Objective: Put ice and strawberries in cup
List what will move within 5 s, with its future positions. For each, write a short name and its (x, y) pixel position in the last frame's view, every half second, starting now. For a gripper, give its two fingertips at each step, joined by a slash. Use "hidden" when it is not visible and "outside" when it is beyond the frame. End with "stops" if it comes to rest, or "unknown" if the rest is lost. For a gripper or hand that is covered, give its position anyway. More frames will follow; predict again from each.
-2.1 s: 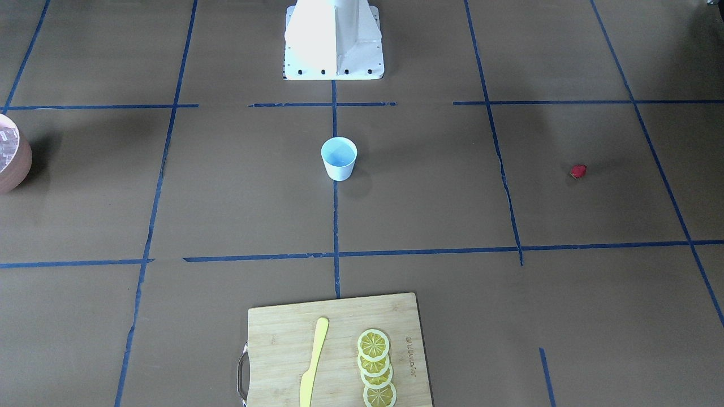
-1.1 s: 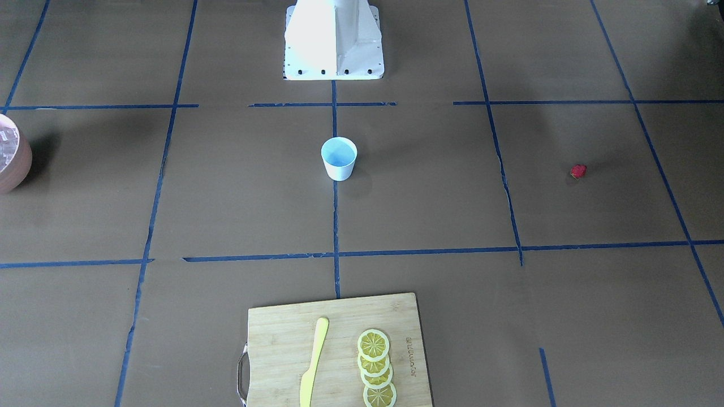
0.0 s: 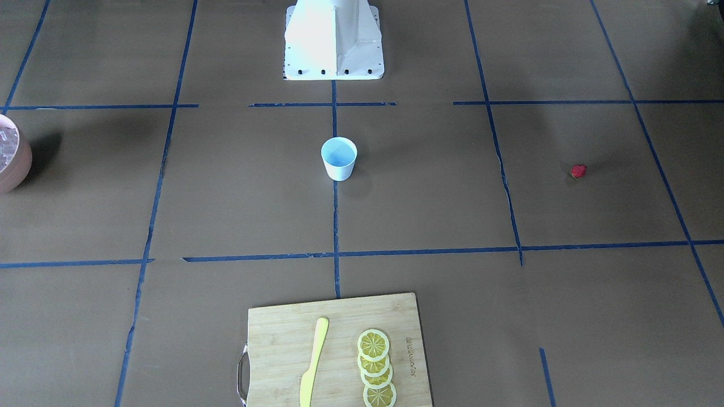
clear ice cube: hidden hidden hidden hidden hidden hidden hidden (103, 185) (158, 176) (254, 159) (340, 145)
robot's right gripper: outside outside outside outside outside outside outside (64, 181)/(52, 184) (205, 176)/(195, 177) (306, 150)/(296, 151) (349, 149)/(339, 148)

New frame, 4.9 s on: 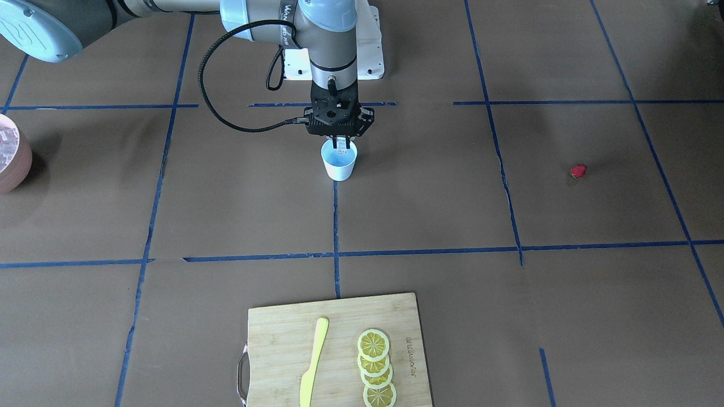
robot's left gripper: outside outside outside outside outside outside/(723, 119) outside/(721, 119) outside/(718, 120) stops
robot's right gripper: (348, 148)/(338, 148) (347, 151)/(333, 150) (360, 147)/(320, 146) (326, 153)/(283, 154) (189, 163)/(141, 175) (39, 148)/outside outside outside outside outside outside

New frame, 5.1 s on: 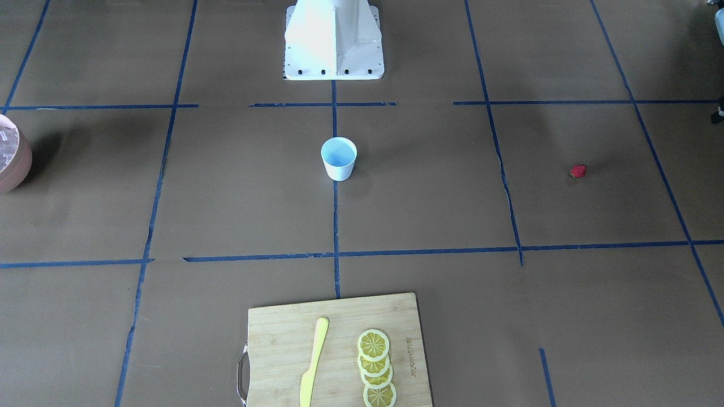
clear ice cube: hidden hidden hidden hidden hidden hidden hidden hidden (130, 161) (216, 150) (302, 139)
robot's right gripper: outside outside outside outside outside outside outside (27, 156)/(12, 159) (137, 160)/(123, 163) (271, 140)/(257, 140) (338, 134)/(325, 134)

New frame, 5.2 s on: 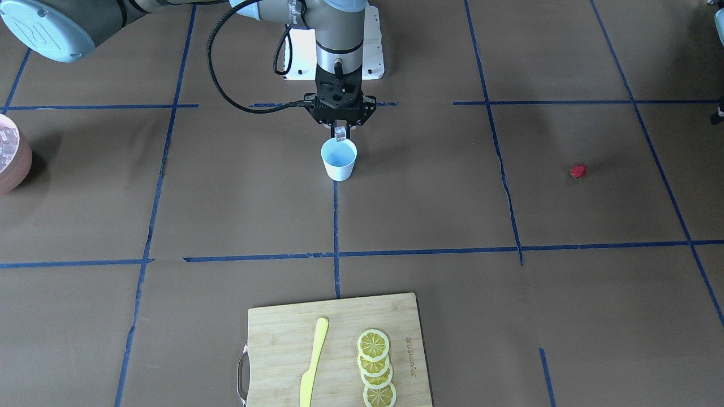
robot's right gripper: (349, 139)/(337, 138) (349, 144)/(337, 143) (354, 145)/(329, 143) (353, 146)/(312, 144) (257, 148)/(211, 154) (129, 145)/(76, 157) (31, 137)/outside outside outside outside outside

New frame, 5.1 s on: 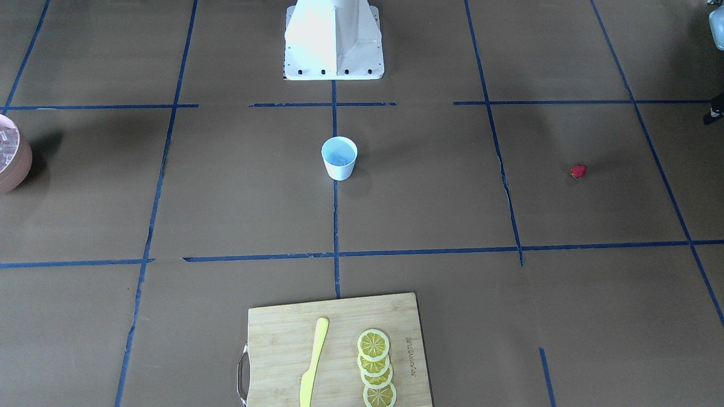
clear ice cube: hidden hidden hidden hidden hidden hidden (293, 158) (320, 151) (337, 144) (334, 139) hidden
robot's right gripper: outside outside outside outside (66, 175)/(53, 178) (220, 169)/(208, 171) (314, 158)/(303, 158) (343, 150)/(333, 150) (345, 148)/(335, 148) (353, 142)/(330, 142) (359, 140)/(329, 140)

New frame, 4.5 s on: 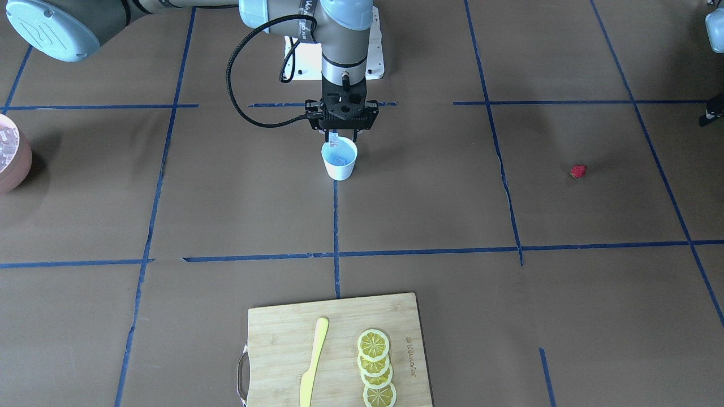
robot's left gripper: outside/(702, 122) outside/(703, 123) outside/(703, 123) outside/(703, 124) outside/(706, 131) outside/(708, 145) outside/(707, 154) (695, 165)/(652, 152) (643, 161)/(604, 153) (610, 168)/(574, 163) (596, 167)/(561, 164)
robot's right gripper: (354, 142)/(330, 142) (359, 140)/(329, 140) (360, 140)/(329, 141) (344, 159)/(300, 160) (216, 179)/(165, 188) (28, 169)/outside outside outside stops

